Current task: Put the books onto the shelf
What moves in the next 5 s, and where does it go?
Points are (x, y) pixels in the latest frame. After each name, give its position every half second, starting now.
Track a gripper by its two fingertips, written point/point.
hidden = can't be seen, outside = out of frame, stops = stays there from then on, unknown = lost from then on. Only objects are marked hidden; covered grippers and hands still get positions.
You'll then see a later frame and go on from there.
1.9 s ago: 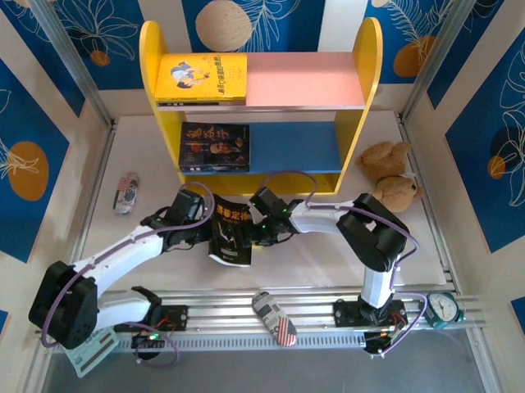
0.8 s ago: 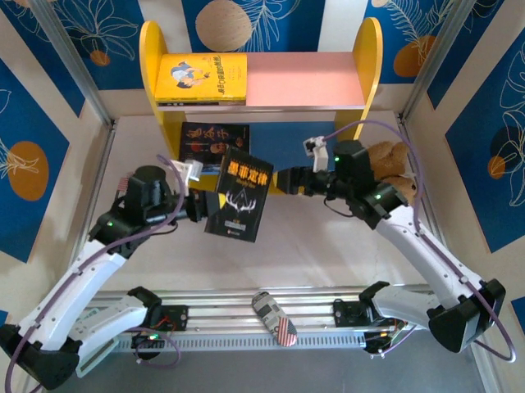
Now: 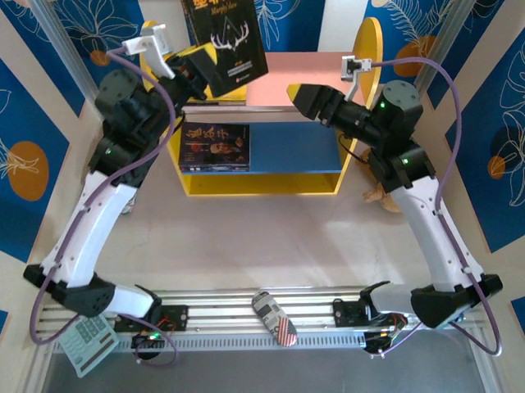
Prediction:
black book with antler design: (223, 36) (224, 7) (223, 7) (221, 13) (216, 17) (224, 24) (234, 40) (237, 58) (238, 64) (235, 66) (228, 68)
robot's left gripper: (207, 46)/(211, 46) (208, 12)/(211, 11) (205, 15)/(208, 14) (209, 27)/(212, 26) (204, 31)/(206, 30) (190, 46)/(204, 41) (141, 44)/(167, 39) (164, 76)/(189, 73) (172, 83)/(196, 80) (171, 84)/(195, 81) (169, 88)/(194, 85)
robot's right gripper: (289, 88)/(301, 92) (273, 57)/(279, 69) (251, 43)/(254, 56) (242, 33)/(244, 48) (246, 33)/(246, 36) (256, 32)/(257, 34) (269, 55)/(271, 58) (267, 61)/(270, 67) (272, 60)/(274, 64) (269, 62)/(270, 65) (260, 60)/(262, 66)

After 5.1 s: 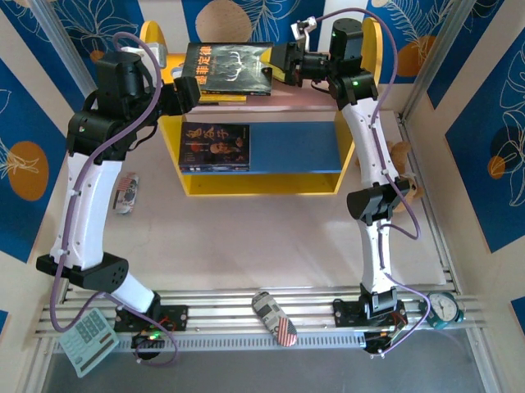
black book with antler design: (226, 69) (226, 69) (226, 70) (226, 70) (226, 70) (224, 70) (219, 70) (214, 69) (213, 65) (212, 69) (211, 71)
robot's right gripper: (260, 59)/(263, 66) (275, 61)/(280, 69) (266, 70)/(273, 76) (266, 69)/(273, 75) (266, 69)/(273, 75) (264, 68)/(271, 73) (257, 65)/(263, 70) (250, 63)/(256, 69) (244, 64)/(250, 69) (249, 68)/(256, 73) (253, 81)/(260, 85)

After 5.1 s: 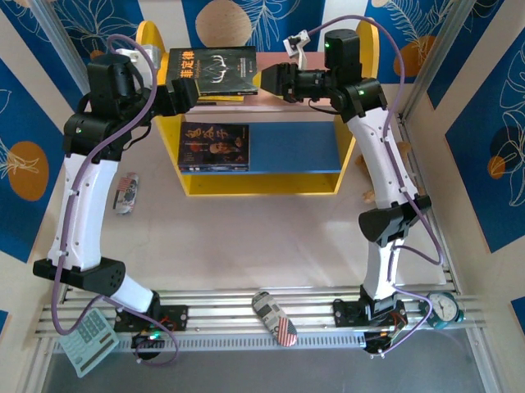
black book with antler design: (211, 71) (209, 71) (207, 71) (205, 71) (203, 71) stops
robot's left gripper: (160, 88)/(190, 85) (125, 80)/(158, 73) (126, 80)/(159, 73) (150, 97)/(176, 90) stops
robot's right gripper: (253, 82)/(260, 86) (251, 83)/(258, 86) (248, 80)/(255, 83) (243, 81)/(250, 84) (241, 80)/(248, 84) (240, 81)/(247, 84) (241, 85)/(251, 88) (237, 87)/(247, 89) stops

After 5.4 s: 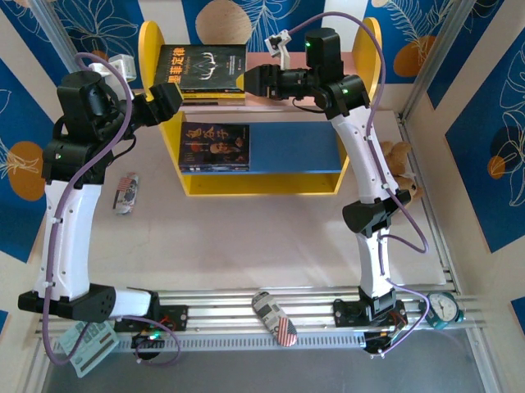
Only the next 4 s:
robot's left gripper: (151, 96)/(177, 89) (143, 92)/(171, 86) (111, 78)/(153, 76) (107, 128)/(149, 125) (102, 181)/(140, 176) (124, 200)/(157, 197) (147, 191)/(176, 191) (157, 190)/(185, 192) (158, 186)/(185, 188)
robot's right gripper: (236, 84)/(245, 86) (253, 76)/(263, 79) (287, 90)/(308, 86) (321, 167)/(348, 166) (348, 185)/(380, 191) (359, 187)/(390, 195) (353, 190)/(383, 196) (348, 188)/(375, 193) (338, 185)/(364, 186)

